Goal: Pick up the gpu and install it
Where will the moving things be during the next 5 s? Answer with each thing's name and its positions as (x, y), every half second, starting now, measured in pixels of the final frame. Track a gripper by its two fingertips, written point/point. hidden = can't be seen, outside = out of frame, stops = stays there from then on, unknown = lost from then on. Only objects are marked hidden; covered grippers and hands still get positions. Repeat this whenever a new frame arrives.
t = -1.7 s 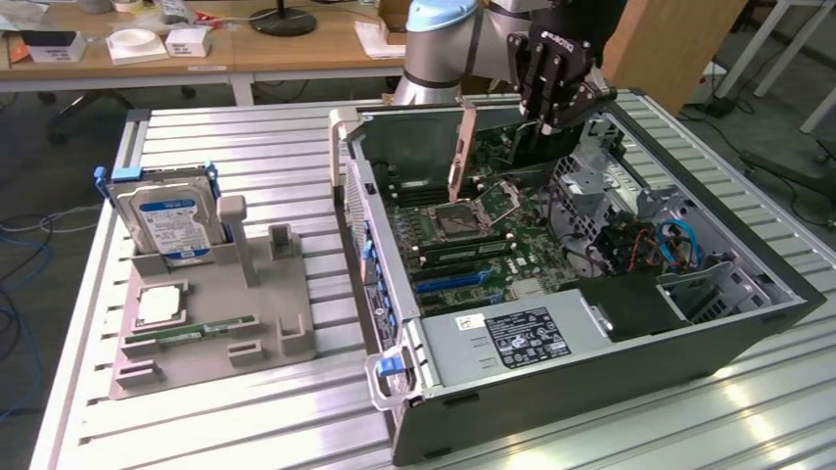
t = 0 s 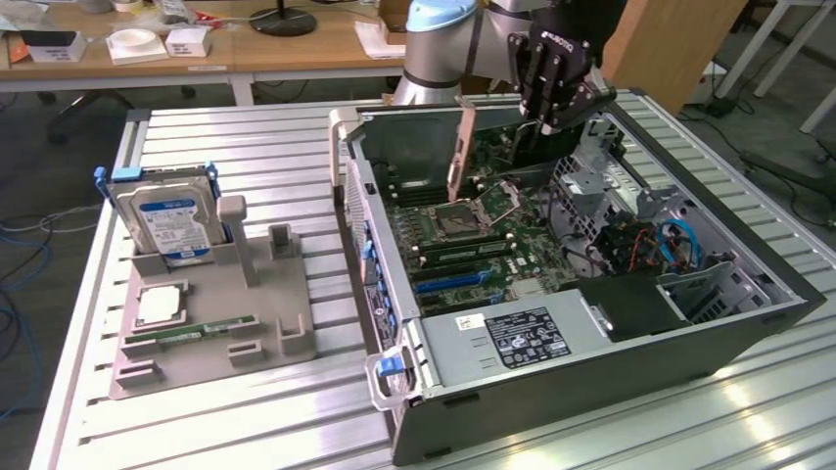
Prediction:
graphics card: (519, 144) (517, 143) (516, 142) (516, 142) (516, 141) (516, 141) (516, 141) (515, 141) (510, 143) (503, 147) (496, 151)
gripper: (526, 141)/(535, 150) (527, 141)/(535, 150) (527, 141)/(535, 150) (528, 141)/(535, 150) (527, 141)/(535, 150) (527, 141)/(535, 150) (527, 141)/(534, 150) (527, 141)/(534, 150) (523, 144)/(529, 153) (513, 146)/(519, 155) (506, 152)/(512, 161)

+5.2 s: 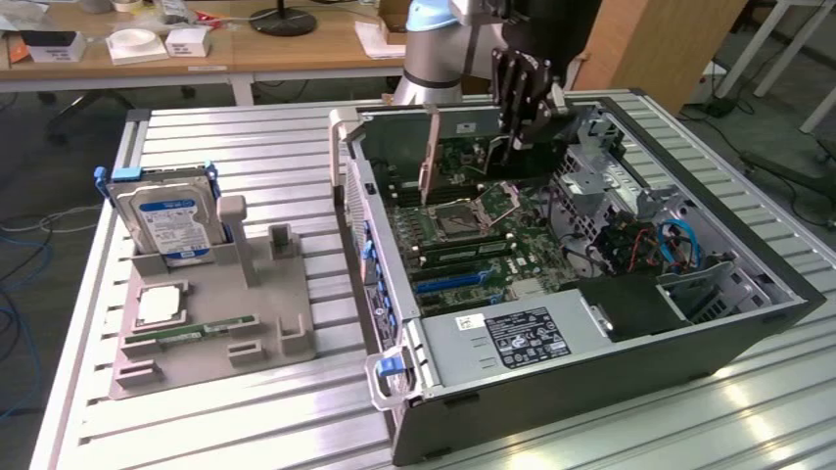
graphics card: (494, 153) (491, 154) (488, 156) (485, 158) (479, 163) (476, 166) (474, 170) (470, 177) (468, 181) (467, 185) (466, 191)
gripper: (505, 155)/(511, 164) (505, 159)/(511, 169) (501, 161)/(507, 171) (496, 163)/(502, 172) (491, 165)/(496, 174) (487, 168)/(493, 178) (485, 173)/(490, 183) (481, 180)/(487, 189) (480, 183)/(485, 193) stops

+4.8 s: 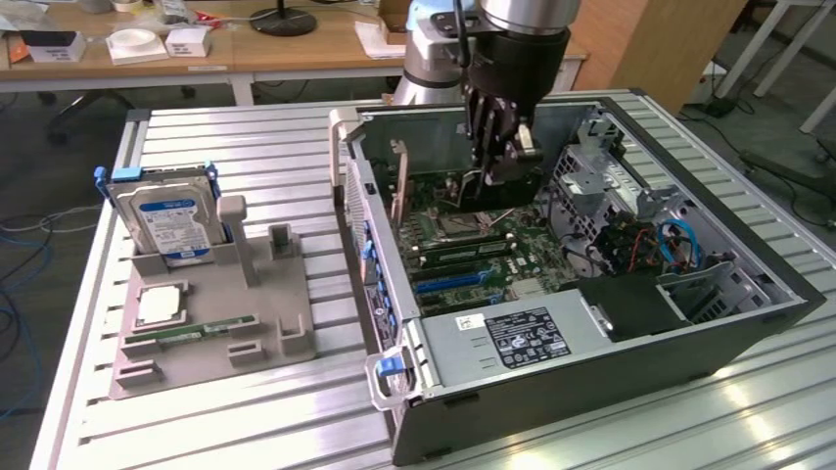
graphics card: (466, 187) (465, 198) (464, 208) (464, 208) (464, 208) (465, 208) (467, 208) (468, 208) stops
gripper: (479, 188)/(484, 198) (478, 190)/(484, 200) (475, 210)/(480, 220) (475, 210)/(480, 220) (475, 210)/(480, 220) (477, 209)/(482, 220) (479, 209)/(485, 219) (479, 209)/(485, 220) (479, 212)/(484, 222) stops

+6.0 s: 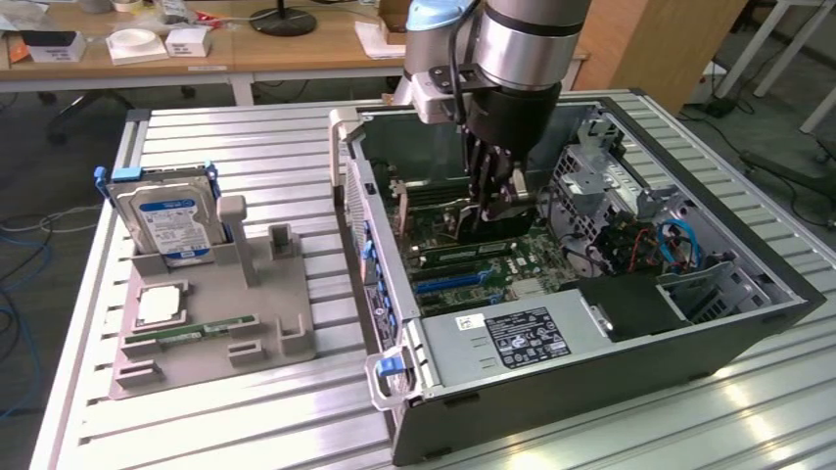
graphics card: (464, 219) (464, 219) (464, 220) (464, 222) (463, 224) (462, 226) (460, 229) (459, 232) (457, 235) stops
gripper: (476, 220)/(481, 231) (476, 220)/(481, 231) (475, 222)/(480, 233) (475, 224)/(480, 234) (474, 226)/(479, 237) (472, 227)/(477, 237) (472, 227)/(476, 238) (470, 230)/(475, 241) (469, 234)/(474, 244) stops

